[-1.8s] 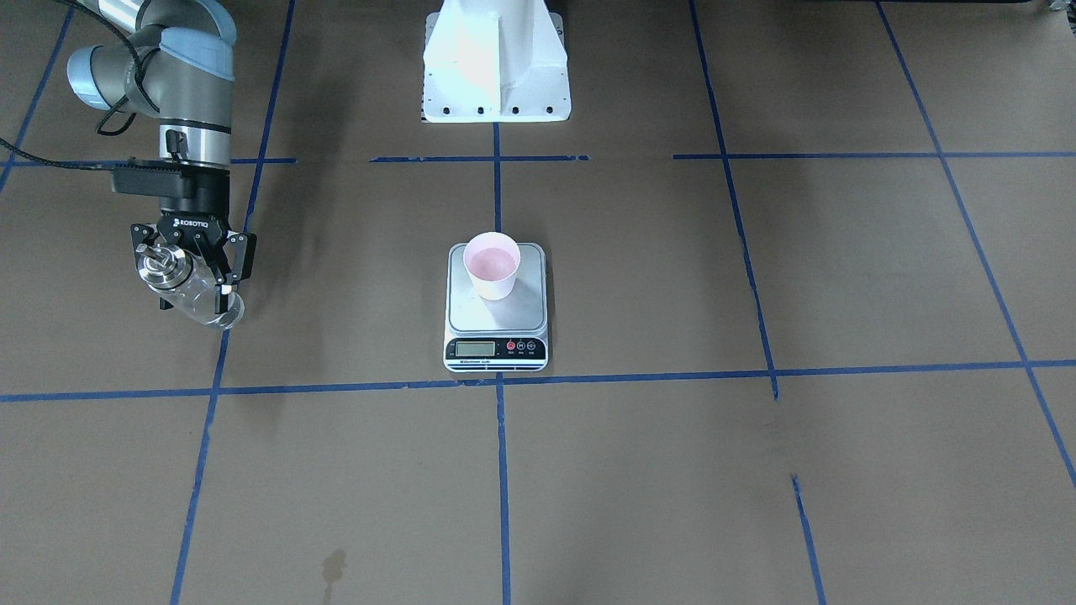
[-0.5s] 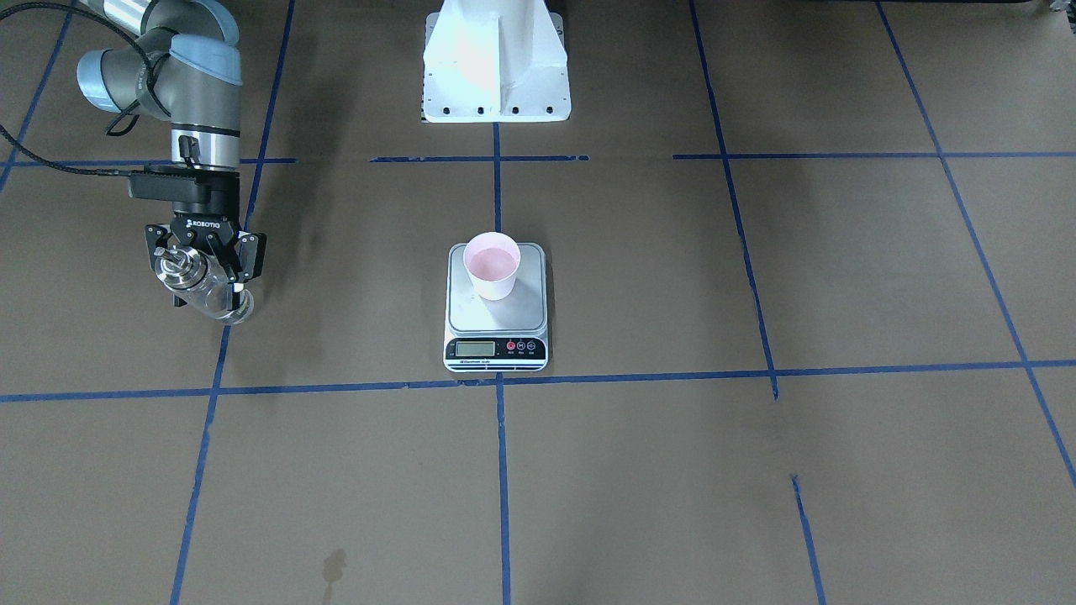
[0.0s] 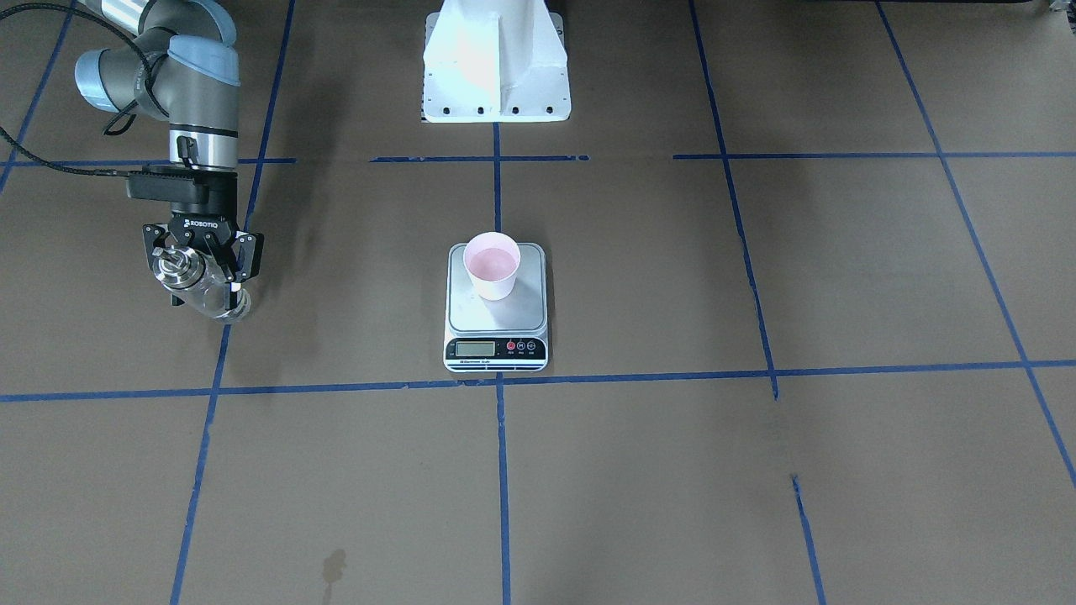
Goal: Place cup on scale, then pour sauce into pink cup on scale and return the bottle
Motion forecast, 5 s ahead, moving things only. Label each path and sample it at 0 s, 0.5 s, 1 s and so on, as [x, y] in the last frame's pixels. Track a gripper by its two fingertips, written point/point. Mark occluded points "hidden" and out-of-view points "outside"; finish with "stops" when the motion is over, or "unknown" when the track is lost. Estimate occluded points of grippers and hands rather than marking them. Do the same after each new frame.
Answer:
robot's right gripper: [228, 308]/[182, 303] [227, 307]/[182, 303] [227, 307]/[182, 303] [226, 307]/[180, 303] [232, 304]/[178, 299] [239, 299]/[173, 294] [235, 290]/[169, 285] [233, 270]/[168, 266] [213, 217]/[146, 216] [181, 164]/[110, 165] [60, 159]/outside

